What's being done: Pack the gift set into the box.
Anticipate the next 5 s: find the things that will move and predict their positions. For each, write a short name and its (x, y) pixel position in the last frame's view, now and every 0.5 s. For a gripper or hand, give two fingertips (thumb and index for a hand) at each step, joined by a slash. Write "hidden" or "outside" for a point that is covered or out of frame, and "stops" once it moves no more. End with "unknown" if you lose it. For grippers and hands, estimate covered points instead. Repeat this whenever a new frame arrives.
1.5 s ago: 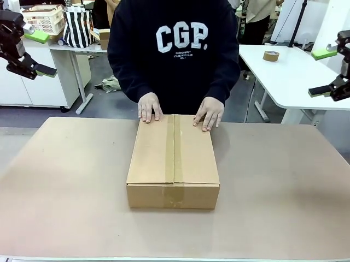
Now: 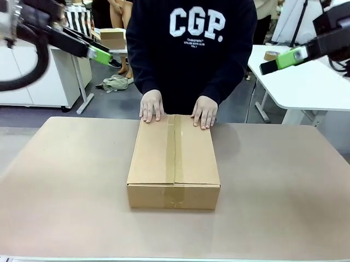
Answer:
hand on the left: (163, 114)/(157, 120) (163, 114)/(157, 120) (162, 113)/(157, 119) (162, 113)/(156, 119) (162, 114)/(156, 120) (162, 114)/(156, 120) (162, 114)/(156, 120) (162, 114)/(156, 120) (162, 114)/(156, 120) (175, 101)/(170, 107) outside
hand on the right: (192, 117)/(195, 126) (192, 116)/(196, 124) (191, 115)/(196, 123) (191, 115)/(196, 123) (191, 116)/(196, 123) (191, 116)/(196, 123) (191, 116)/(196, 124) (191, 116)/(196, 124) (191, 116)/(196, 124) (195, 112)/(198, 116) (208, 94)/(211, 96)
robot's left gripper: (110, 59)/(110, 51) (111, 63)/(111, 53) (137, 98)/(139, 78) (140, 159)/(144, 137) (139, 162)/(142, 143) (141, 166)/(145, 146) (144, 167)/(148, 148) (147, 169)/(150, 149) stops
robot's right gripper: (260, 70)/(276, 63) (259, 71)/(276, 67) (214, 100)/(225, 121) (190, 142)/(198, 159) (194, 139)/(200, 156) (199, 137)/(200, 154) (190, 145)/(192, 163) (187, 147)/(189, 164) stops

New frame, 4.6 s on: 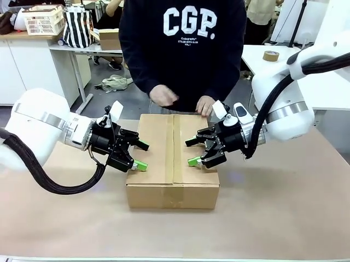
brown tape roll: (271, 56) (271, 56) (271, 56) (276, 50) (265, 43) (227, 45) (196, 57) (187, 72) (176, 84) (173, 94) (175, 105)
hand on the left: (178, 98)/(173, 103) outside (232, 91)/(224, 97) (221, 97)/(213, 104) (228, 68)/(229, 76) (215, 39)/(220, 54) (194, 42)/(196, 62) (188, 56)/(189, 67) (178, 66)/(181, 73) (177, 120)/(178, 127) (177, 179)/(174, 184)
hand on the right: (196, 111)/(199, 114) (211, 90)/(214, 92) (249, 62)/(253, 60) (269, 49)/(277, 44) (256, 44)/(266, 40) (226, 48)/(230, 53) (203, 56)/(202, 66) (191, 60)/(193, 69) (182, 68)/(182, 79) (176, 78)/(180, 87) (174, 91)/(182, 97)

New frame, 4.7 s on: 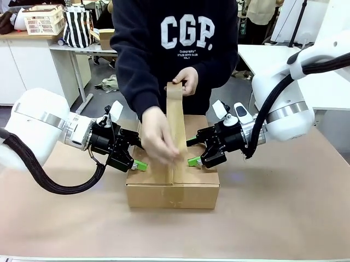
brown tape roll: (174, 98) (175, 110) (175, 113) (175, 113) (175, 112) (174, 110) (173, 107) (174, 104) (174, 100) (178, 103) (183, 107)
hand on the left: (178, 152)/(178, 159) (176, 197)/(172, 200) (179, 206)/(171, 207) (180, 205)/(168, 211) (181, 190)/(168, 203) (182, 153)/(175, 170) (183, 123)/(180, 143) (182, 120)/(180, 137) (180, 117)/(180, 132) (179, 117)/(180, 129) (177, 116)/(181, 127)
hand on the right: (174, 82)/(182, 89) (174, 97)/(182, 102) (174, 101)/(183, 106) (173, 102)/(182, 106) (173, 101)/(182, 105) (173, 99)/(181, 104) (173, 97)/(181, 102) (173, 95)/(181, 100) (173, 93)/(182, 97) (176, 96)/(185, 99) (181, 100)/(189, 103)

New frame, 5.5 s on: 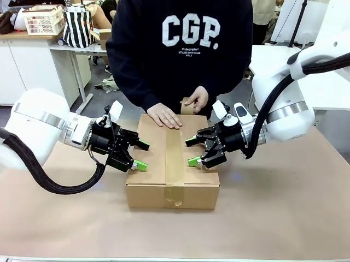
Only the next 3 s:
brown tape roll: (187, 111) (214, 108) hidden hidden hidden hidden hidden
hand on the left: (176, 116)/(182, 126) (185, 109)/(181, 117) outside outside outside outside outside
hand on the right: (185, 104)/(194, 106) (211, 97)/(220, 102) outside outside outside (223, 121)/(226, 124) (225, 122)/(229, 125)
robot's left gripper: (147, 168)/(151, 148) (147, 168)/(151, 148) (147, 167)/(151, 147) (147, 167)/(151, 147) (147, 167)/(151, 147) (146, 161)/(150, 145) (122, 143)/(128, 144)
robot's right gripper: (186, 145)/(189, 163) (186, 145)/(189, 163) (186, 145)/(189, 163) (186, 145)/(189, 163) (186, 145)/(189, 163) (190, 149)/(192, 161) (231, 140)/(232, 137)

